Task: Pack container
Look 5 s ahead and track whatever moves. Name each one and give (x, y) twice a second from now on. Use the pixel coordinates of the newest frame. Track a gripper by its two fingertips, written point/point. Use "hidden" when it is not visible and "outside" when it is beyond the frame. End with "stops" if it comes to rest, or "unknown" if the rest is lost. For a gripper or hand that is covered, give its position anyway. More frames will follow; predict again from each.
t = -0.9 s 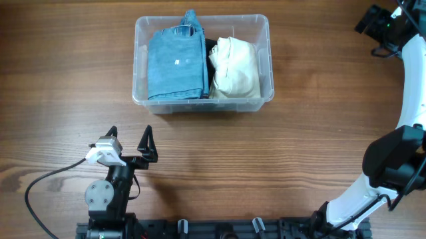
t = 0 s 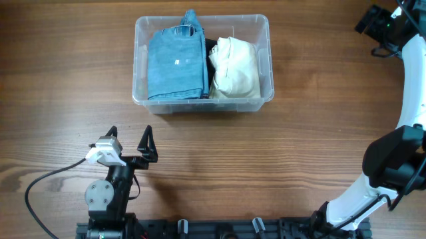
robot's right gripper: (363, 24)/(394, 42) (360, 37)/(395, 54) outside (370, 89)/(412, 104) (348, 110)/(385, 121) (331, 113)/(365, 121) (320, 116)/(356, 120) (311, 119)/(346, 122) stops

